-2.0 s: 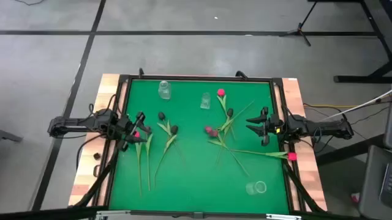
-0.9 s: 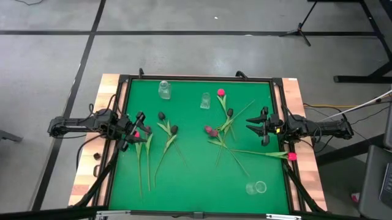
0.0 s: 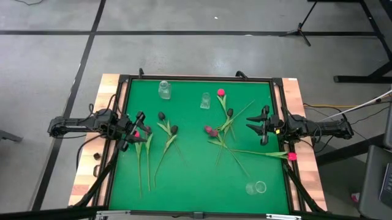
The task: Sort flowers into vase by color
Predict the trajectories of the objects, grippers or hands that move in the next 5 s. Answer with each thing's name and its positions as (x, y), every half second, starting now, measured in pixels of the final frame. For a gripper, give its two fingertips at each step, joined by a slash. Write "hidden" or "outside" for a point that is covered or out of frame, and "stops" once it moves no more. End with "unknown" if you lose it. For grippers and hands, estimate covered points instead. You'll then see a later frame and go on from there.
robot's left gripper: (152, 132)/(148, 140) (143, 115)/(140, 123) (127, 108)/(122, 115) (110, 88)/(104, 93) (135, 92)/(130, 94) (144, 94)/(140, 96) (147, 95)/(143, 97) (150, 97)/(147, 99) (152, 98)/(151, 100) stops
robot's right gripper: (246, 125)/(246, 119) (254, 114)/(253, 111) (267, 99)/(264, 98) (272, 92)/(271, 90) (251, 92)/(254, 87) (243, 109)/(244, 103) (242, 107)/(242, 102) (239, 121)/(237, 113) (235, 123)/(233, 115) (234, 124)/(232, 118) (235, 119)/(235, 118)

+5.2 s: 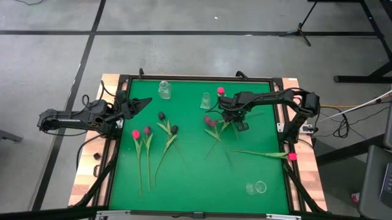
purple tulip: (234, 119) (232, 115) (211, 91) (190, 65) (174, 53) (167, 53) (166, 55) (165, 58) (164, 61) stops
robot's right gripper: (237, 118)/(237, 118) (235, 116)/(235, 116) (206, 97)/(206, 97) (186, 66)/(186, 66) (166, 62)/(166, 62) (163, 63)/(163, 63) (165, 61)/(165, 61) (163, 65)/(163, 65) (162, 69)/(162, 69) stops

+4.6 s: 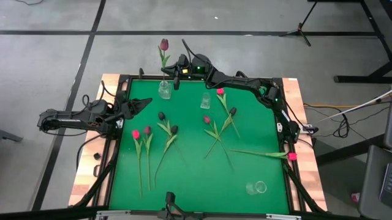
purple tulip: (164, 61) (164, 63) (163, 65) (162, 67) (161, 65) (159, 63) (158, 65) (157, 68) (158, 66) stops
robot's left gripper: (153, 99)/(152, 101) (153, 99)/(152, 101) (153, 99)/(152, 101) (153, 98)/(152, 99) (153, 95)/(154, 97) (156, 84)/(160, 88) (160, 79)/(163, 84) (166, 79)/(168, 83) (163, 78)/(164, 79) stops
robot's right gripper: (162, 69)/(162, 69) (162, 72)/(162, 72) (162, 74)/(162, 74) (161, 75)/(161, 75) (159, 74)/(159, 74) (157, 73)/(157, 72) (158, 75)/(158, 74) stops

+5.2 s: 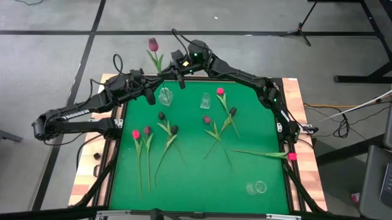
purple tulip: (158, 65) (154, 60) (152, 59) (154, 67) (157, 70) (165, 75) (161, 76) (165, 76) (168, 76) stops
robot's left gripper: (163, 79)/(163, 79) (159, 72)/(159, 72) (157, 68)/(157, 68) (158, 75)/(158, 75) (163, 80)/(163, 80) (167, 84)/(167, 84) (165, 87)/(165, 87) (165, 87)/(166, 89) (161, 83)/(164, 86) (159, 87)/(162, 89) (161, 105)/(164, 107)
robot's right gripper: (158, 77)/(158, 77) (164, 77)/(163, 73) (182, 58)/(179, 54) (205, 47)/(202, 41) (204, 56)/(201, 49) (203, 61)/(200, 55) (203, 61)/(200, 55) (204, 62)/(201, 56) (204, 62)/(201, 56) (204, 62)/(201, 56) (205, 59)/(202, 53)

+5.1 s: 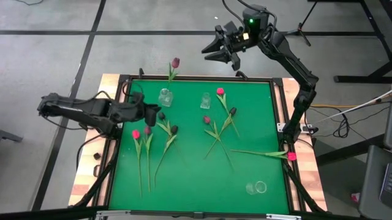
purple tulip: (148, 153) (148, 153) (148, 153) (148, 153) (148, 153) (150, 153) (153, 147) (159, 119) (158, 101) (157, 83) (156, 69)
robot's left gripper: (158, 107)/(161, 109) (150, 132)/(155, 133) (148, 147)/(152, 147) (147, 151)/(152, 152) (146, 153)/(150, 154) (150, 155)/(152, 156) (155, 150)/(155, 150) (160, 114)/(160, 114) (155, 87)/(155, 87) (153, 76)/(153, 76) (159, 68)/(159, 68)

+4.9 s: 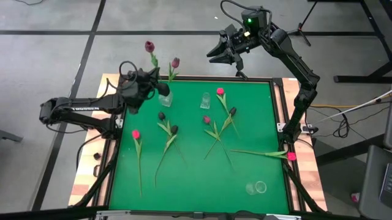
purple tulip: (156, 68) (158, 74) (159, 77) (158, 79) (159, 80) (160, 80) (159, 79) stops
robot's left gripper: (159, 67)/(159, 67) (160, 72)/(160, 72) (161, 77)/(161, 77) (159, 80)/(161, 81) (159, 80)/(162, 81) (158, 81)/(161, 82) (156, 83)/(159, 85) (162, 88)/(164, 89) (169, 94)/(170, 95) (171, 97)/(173, 98) (173, 99)/(174, 100)
robot's right gripper: (210, 61)/(208, 57) (210, 61)/(208, 57) (209, 60)/(207, 55) (209, 60)/(207, 55) (210, 61)/(207, 56) (210, 61)/(207, 56) (204, 58)/(204, 53) (208, 9)/(204, 11) (196, 45)/(193, 44) (194, 49)/(193, 46) (226, 94)/(229, 89)

